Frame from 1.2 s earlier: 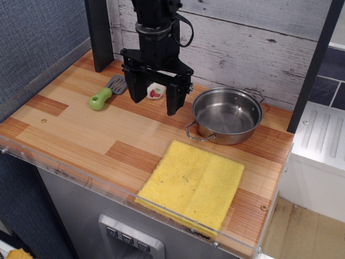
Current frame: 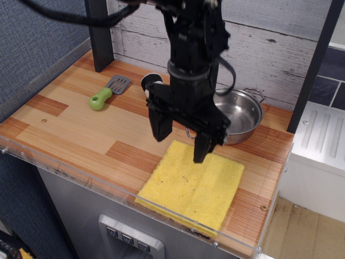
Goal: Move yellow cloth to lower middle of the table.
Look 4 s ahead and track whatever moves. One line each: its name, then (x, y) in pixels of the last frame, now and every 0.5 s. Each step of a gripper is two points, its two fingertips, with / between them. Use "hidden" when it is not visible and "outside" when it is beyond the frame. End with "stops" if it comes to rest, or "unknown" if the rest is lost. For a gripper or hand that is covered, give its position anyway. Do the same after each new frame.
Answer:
yellow cloth: (191, 186) (191, 186) (192, 184) (173, 172) (141, 157) (100, 144) (113, 148) (127, 151) (127, 151)
black gripper: (161, 140)/(199, 162) (165, 176)/(205, 200) (164, 193)/(202, 214) (146, 182)/(182, 200) (114, 165)/(147, 180) (74, 151)/(104, 162) (85, 139)/(114, 154) (98, 118)/(131, 132) (99, 106)/(135, 120)

